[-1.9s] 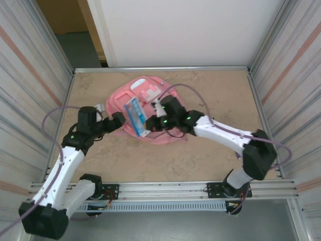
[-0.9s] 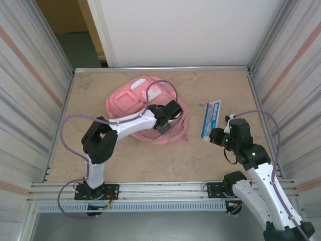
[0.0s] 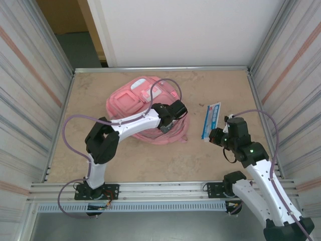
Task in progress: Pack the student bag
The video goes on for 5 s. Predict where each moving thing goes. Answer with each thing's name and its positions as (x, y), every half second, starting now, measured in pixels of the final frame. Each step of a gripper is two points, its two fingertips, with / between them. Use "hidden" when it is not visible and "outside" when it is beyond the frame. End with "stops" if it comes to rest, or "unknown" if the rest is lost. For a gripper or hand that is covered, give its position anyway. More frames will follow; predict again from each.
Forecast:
pink backpack: (147, 110) (147, 109) (144, 106) (152, 113) (157, 116) (157, 116) (157, 115) (156, 115) stops
blue and white book: (211, 121) (210, 120) (205, 119) (188, 121) (178, 122) hidden (165, 119) (165, 118) hidden hidden hidden
robot's left gripper: (161, 118)/(166, 124) (162, 118)/(166, 123) (162, 119)/(162, 119) (160, 104)/(160, 104) (165, 106)/(165, 106) (165, 103)/(165, 103) (164, 104)/(164, 104) (165, 105)/(165, 105) (163, 104)/(163, 104) (164, 106)/(165, 106) (150, 111)/(158, 109)
robot's right gripper: (211, 133)/(211, 133) (209, 131)/(209, 131) (204, 130)/(204, 130) (186, 132)/(186, 132) (173, 126)/(173, 126) (159, 119)/(164, 124) (166, 123)/(172, 126) (164, 125)/(167, 127) (152, 119)/(154, 120) (167, 119)/(172, 121) (183, 118)/(190, 118)

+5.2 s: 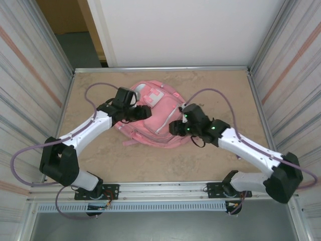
pink backpack: (154, 114) (154, 114) (151, 113) (147, 113) (144, 112) stops
robot's left gripper: (142, 115)/(151, 113) (128, 128)/(136, 124) (133, 125)/(133, 124) (132, 128)/(132, 128) (132, 131)/(132, 131) stops
robot's right gripper: (170, 126)/(178, 126) (163, 136)/(171, 134) (164, 133)/(170, 132) (159, 117)/(166, 115) (140, 146)/(142, 135) (135, 138)/(138, 129) (133, 138)/(134, 134) (133, 135)/(135, 131) (136, 130)/(136, 130) (148, 133)/(148, 133) (173, 133)/(173, 133)

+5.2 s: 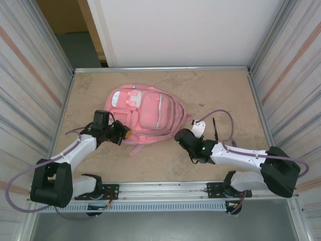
pink backpack: (143, 113) (141, 111) (139, 111) (138, 110) (137, 110) (134, 111) (132, 112) (131, 113) stops
robot's left gripper: (131, 131)/(131, 131) (130, 129)/(131, 127) (133, 142)/(139, 133) (128, 134)/(133, 126) (124, 130)/(129, 121) (129, 133)/(133, 127) (126, 141)/(129, 135) (123, 140)/(127, 134) (123, 136)/(125, 131) (124, 132)/(124, 130) (121, 129)/(121, 128)
robot's right gripper: (187, 131)/(187, 131) (171, 125)/(179, 124) (165, 120)/(172, 120) (157, 121)/(158, 122) (145, 120)/(145, 120) (141, 120)/(141, 120) (139, 120)/(139, 120) (137, 121)/(137, 121) (134, 123)/(134, 123) (134, 125)/(134, 125) (137, 128)/(138, 128)

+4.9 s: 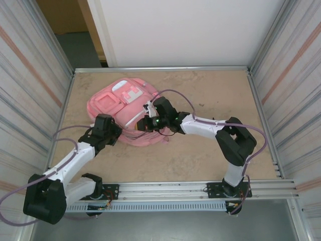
pink backpack: (129, 111) (130, 111) (132, 111) (133, 112) (133, 112) (134, 112) (134, 113) (135, 113) (136, 113) (136, 114) (139, 113)
robot's left gripper: (121, 129)/(121, 129) (124, 128)/(125, 127) (128, 128)/(128, 128) (130, 129)/(130, 129) (131, 131)/(131, 130) (132, 131)/(132, 131) (134, 131)/(134, 131) (133, 132)/(133, 132) (133, 132)/(133, 132) stops
robot's right gripper: (135, 127)/(135, 127) (137, 140)/(141, 138) (140, 159)/(143, 155) (144, 151)/(147, 143) (146, 140)/(149, 134) (145, 141)/(147, 136) (146, 143)/(147, 137) (140, 143)/(142, 138) (141, 140)/(141, 139) (145, 137)/(145, 137) (167, 129)/(167, 129)

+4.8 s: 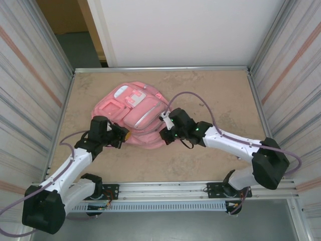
pink backpack: (135, 114) (143, 112) (145, 111) (145, 111) (145, 111) (144, 112) (145, 114) (144, 115) (147, 112) stops
robot's left gripper: (131, 131)/(131, 131) (130, 124)/(130, 124) (127, 128)/(131, 120) (135, 136)/(140, 129) (135, 135)/(140, 128) (137, 136)/(142, 128) (134, 131)/(135, 130) (126, 128)/(127, 127) (121, 118)/(122, 116) (109, 123)/(117, 110) (122, 132)/(128, 124)
robot's right gripper: (160, 133)/(160, 133) (167, 129)/(167, 129) (159, 139)/(159, 139) (155, 139)/(159, 136) (154, 139)/(155, 139) (147, 130)/(148, 130) (144, 135)/(144, 135) (160, 133)/(160, 133) (159, 129)/(159, 129) (136, 132)/(137, 132) (132, 136)/(132, 136)

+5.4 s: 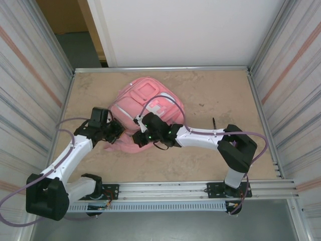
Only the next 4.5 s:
pink backpack: (145, 114) (144, 114) (144, 114) (146, 116) (147, 117) (148, 117) (148, 119) (149, 119) stops
robot's left gripper: (125, 129)/(125, 129) (123, 129)/(123, 129) (125, 128)/(125, 128) (125, 140)/(130, 134) (120, 128)/(130, 121) (124, 128)/(129, 124) (127, 124)/(127, 124) (129, 124)/(129, 124) (129, 126)/(129, 126) (129, 126)/(130, 126)
robot's right gripper: (132, 138)/(132, 138) (155, 133)/(155, 133) (164, 129)/(165, 128) (174, 121)/(179, 119) (176, 117)/(184, 113) (171, 125)/(179, 120) (163, 137)/(166, 129) (156, 136)/(158, 130) (153, 140)/(153, 140) (152, 144)/(153, 139)

